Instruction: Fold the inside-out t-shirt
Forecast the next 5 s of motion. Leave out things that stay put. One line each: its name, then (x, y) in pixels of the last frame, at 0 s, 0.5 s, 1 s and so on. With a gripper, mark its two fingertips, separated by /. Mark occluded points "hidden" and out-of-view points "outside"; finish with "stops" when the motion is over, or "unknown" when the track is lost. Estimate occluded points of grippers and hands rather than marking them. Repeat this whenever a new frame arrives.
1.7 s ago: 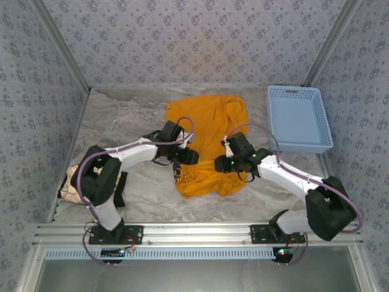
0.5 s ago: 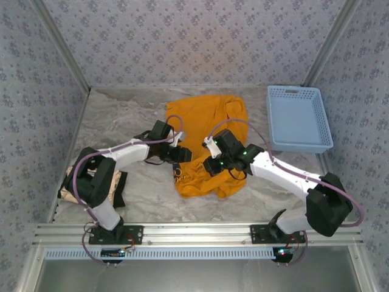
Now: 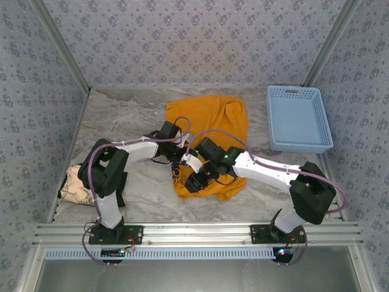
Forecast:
robot's left gripper: (192, 162)/(198, 161) (185, 165)/(191, 164) (180, 170)/(187, 169) (177, 168)/(184, 167) (172, 181)/(180, 180) (177, 179)/(178, 179) (169, 169)/(174, 169) (176, 164)/(179, 165) (179, 164)/(180, 165) (174, 165)/(184, 167) (180, 159)/(180, 159)
robot's right gripper: (186, 188)/(190, 185) (198, 181)/(206, 176) (194, 180)/(194, 180) (175, 189)/(180, 185) (191, 185)/(198, 179) (195, 171)/(195, 171) (189, 159)/(189, 158) (186, 167)/(187, 166) (207, 158)/(214, 155) (196, 170)/(205, 163) (205, 170)/(205, 170)

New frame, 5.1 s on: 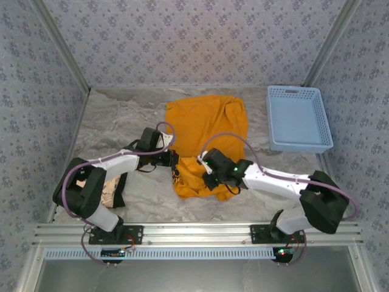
orange t-shirt: (208, 146) (208, 146) (207, 146) (207, 146) (207, 146) (206, 149) stops
robot's left gripper: (179, 160)/(179, 160) (175, 162)/(180, 163) (173, 167)/(178, 167) (177, 167)/(181, 167) (177, 168)/(177, 168) (174, 162)/(180, 162) (160, 161)/(166, 159) (168, 171)/(176, 170) (197, 167)/(203, 175) (223, 195)/(221, 207) (226, 202)/(225, 205)
robot's right gripper: (206, 178)/(207, 177) (184, 184)/(185, 182) (182, 193)/(186, 184) (188, 184)/(188, 184) (205, 181)/(205, 181) (186, 177)/(186, 177) (170, 199)/(172, 193) (201, 163)/(211, 154) (236, 178)/(249, 181) (252, 174)/(262, 182) (255, 171)/(264, 179)

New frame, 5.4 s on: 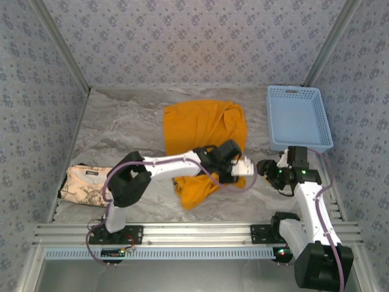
orange t-shirt: (205, 148) (206, 145) (205, 132) (200, 107) (194, 81) (199, 96) (206, 98) (201, 78) (199, 97) (199, 130) (200, 140)
robot's left gripper: (238, 176)/(238, 176) (235, 147)/(235, 148) (230, 141)/(230, 142) (181, 85)/(182, 85) (162, 35)/(162, 35) (167, 49)/(167, 49) (173, 35)/(173, 35) (168, 19)/(169, 19) (166, 79)/(166, 79) (152, 169)/(162, 171) (160, 157)/(172, 157)
robot's right gripper: (255, 169)/(264, 178) (224, 182)/(236, 184) (209, 183)/(213, 182) (224, 100)/(225, 100) (222, 49)/(223, 49) (231, 56)/(232, 56) (241, 42)/(241, 41) (229, 28)/(230, 27) (223, 77)/(224, 76) (212, 184)/(220, 174) (203, 169)/(208, 165)

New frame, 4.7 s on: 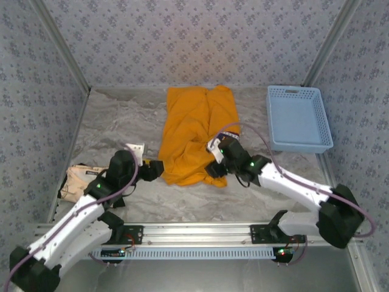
orange t-shirt: (199, 137) (201, 141) (203, 146) (204, 149) stops
robot's left gripper: (151, 162)/(163, 163) (164, 155)/(176, 155) (171, 157)/(181, 157) (182, 161)/(182, 161) (174, 168)/(179, 168) (184, 163)/(189, 164) (168, 161)/(168, 161) (169, 166)/(176, 167) (178, 160)/(185, 164) (187, 153)/(188, 153) (192, 151)/(192, 151)
robot's right gripper: (208, 167)/(218, 159) (209, 174)/(209, 174) (206, 166)/(216, 165) (201, 164)/(201, 163) (211, 178)/(220, 177) (201, 164)/(208, 162) (216, 161)/(217, 161) (205, 157)/(211, 154) (196, 165)/(202, 162) (195, 166)/(202, 164) (188, 162)/(196, 158)

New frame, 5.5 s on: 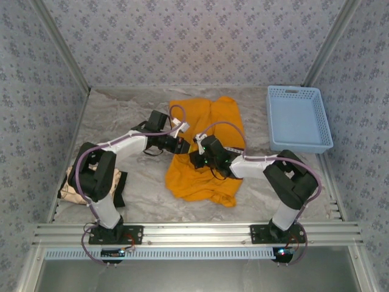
robot's left gripper: (192, 150)/(192, 150) (182, 152)/(183, 152) (174, 155)/(180, 155) (175, 163)/(181, 163) (179, 170)/(179, 170) (171, 174)/(175, 174) (180, 164)/(186, 164) (182, 164)/(182, 164) (175, 175)/(181, 177) (183, 171)/(189, 173) (182, 172)/(183, 172)
robot's right gripper: (191, 155)/(193, 155) (191, 161)/(192, 161) (194, 184)/(198, 178) (188, 168)/(193, 164) (188, 165)/(188, 165) (196, 186)/(200, 182) (192, 168)/(198, 164) (193, 164)/(193, 164) (205, 178)/(211, 174) (195, 171)/(203, 168) (195, 168)/(196, 167)

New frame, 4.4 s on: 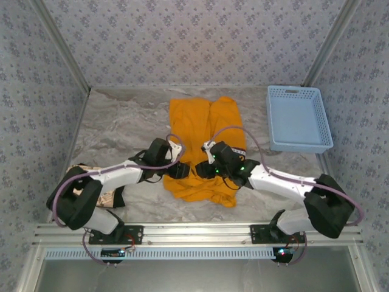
robot's left gripper: (183, 169)/(190, 171) (185, 172)/(185, 172) (168, 181)/(176, 188) (171, 171)/(181, 173) (167, 171)/(177, 170) (175, 161)/(185, 161) (175, 163)/(186, 164) (180, 178)/(186, 179) (186, 177)/(187, 178) (184, 180)/(189, 182) (189, 179)/(189, 179)
robot's right gripper: (197, 168)/(205, 165) (195, 168)/(196, 168) (204, 190)/(208, 185) (192, 175)/(198, 171) (187, 175)/(188, 175) (205, 195)/(207, 192) (205, 191)/(208, 186) (198, 187)/(203, 182) (209, 180)/(209, 180) (217, 183)/(223, 181) (205, 190)/(211, 185)

